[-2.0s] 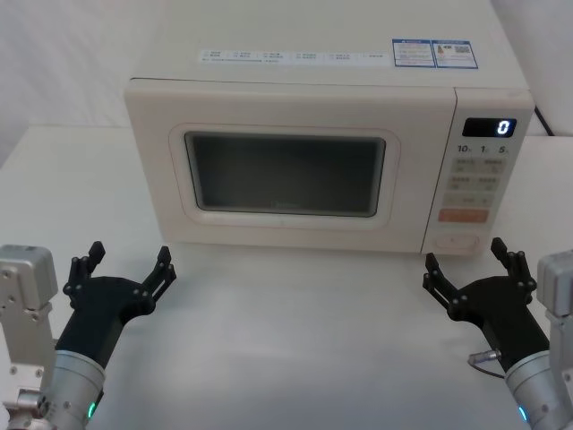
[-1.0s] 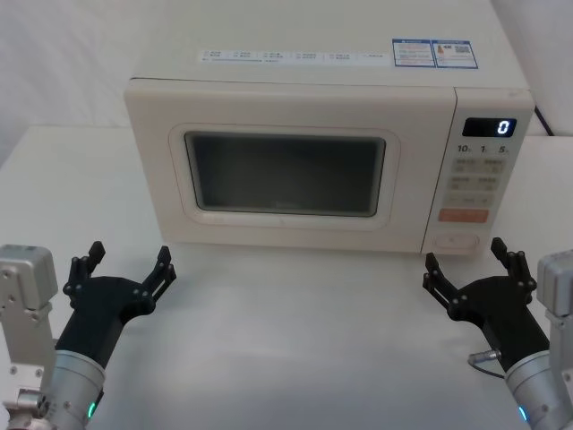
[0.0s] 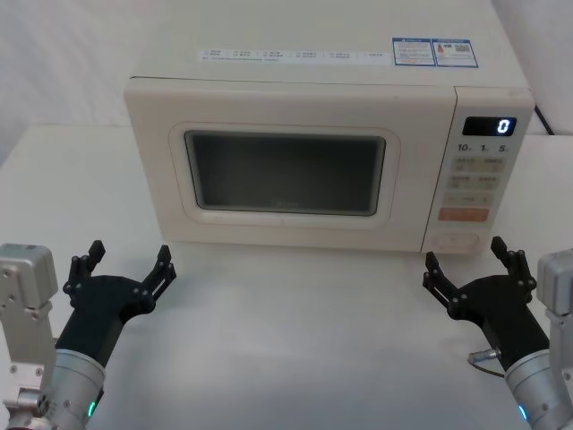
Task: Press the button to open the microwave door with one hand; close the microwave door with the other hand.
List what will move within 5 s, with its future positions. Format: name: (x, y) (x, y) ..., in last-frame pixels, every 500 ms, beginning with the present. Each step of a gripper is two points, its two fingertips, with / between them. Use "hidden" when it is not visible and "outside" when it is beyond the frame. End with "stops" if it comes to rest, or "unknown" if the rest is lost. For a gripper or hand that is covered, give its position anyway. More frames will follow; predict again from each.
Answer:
right gripper: (431, 255)/(497, 240) (434, 254)/(492, 240) (448, 250)/(479, 243) (451, 249)/(473, 244) (454, 247)/(467, 245) (455, 246)/(462, 245) (452, 245)/(459, 244) (449, 245)/(456, 244) (455, 239)/(462, 238) (454, 236)/(461, 235) (451, 234)/(458, 233)

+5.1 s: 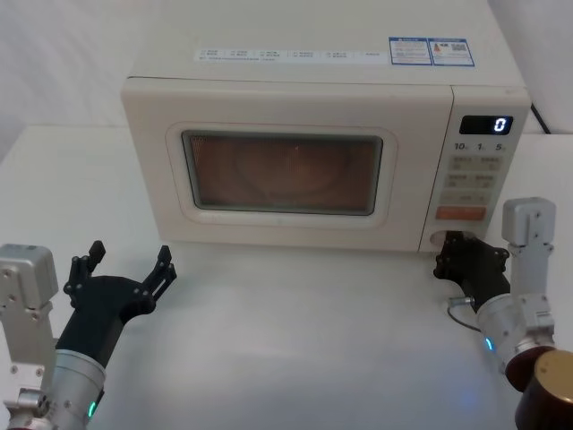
cream microwave door: (287, 165) (261, 227) (175, 261) (179, 261) (184, 261) stops
right gripper: (450, 234)/(457, 233) (450, 232)/(457, 231) (458, 239)/(466, 238) (463, 241)/(486, 238) (467, 243)/(507, 237) (463, 246)/(520, 237) stops

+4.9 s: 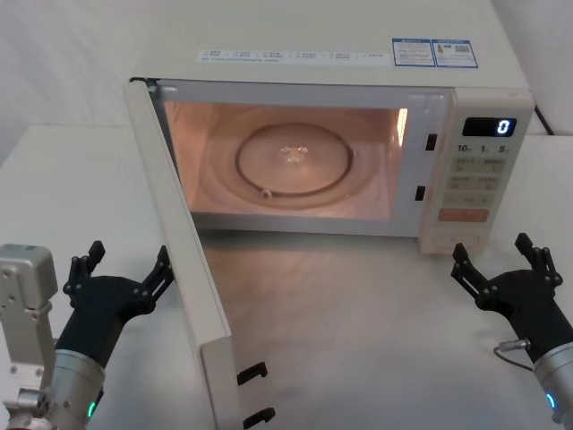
left gripper: (98, 245)/(165, 249) (98, 242)/(165, 247) (98, 241)/(165, 246) (105, 243)/(158, 246) (113, 245)/(149, 247) (122, 247)/(140, 248) (122, 248)/(129, 248) (97, 239)/(105, 240) (76, 227)/(85, 230) (110, 217)/(119, 222) (145, 206)/(154, 213)

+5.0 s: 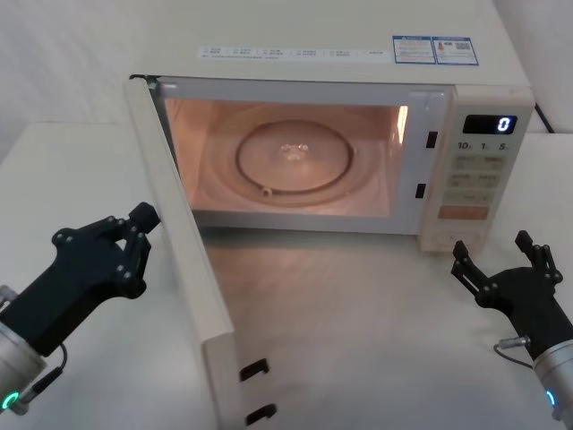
cream microwave door: (188, 259) (230, 250) (263, 228) (280, 204) (287, 185) (290, 175) (292, 168) stops
left gripper: (145, 206)/(154, 213) (190, 196)/(198, 202) (224, 170)/(232, 175) (245, 147)/(253, 151) (255, 129)/(263, 132) (262, 121)/(270, 124) (270, 116)/(278, 118) (272, 115)/(280, 117) (269, 115)/(277, 117) (255, 125)/(268, 128) (221, 151)/(248, 158)

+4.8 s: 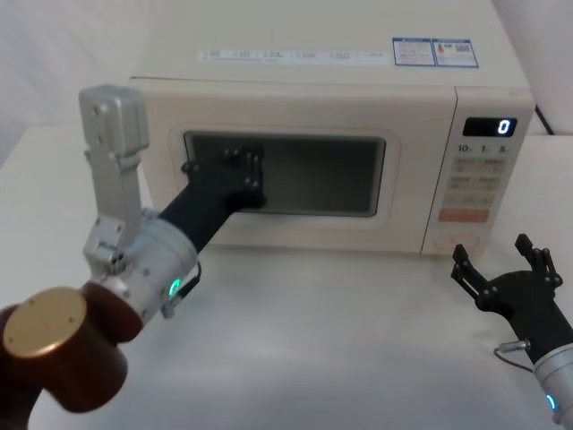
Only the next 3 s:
left gripper: (235, 142)/(257, 148) (199, 163)/(235, 172) (162, 194)/(213, 204) (136, 232)/(196, 237) (130, 246)/(189, 249) stops

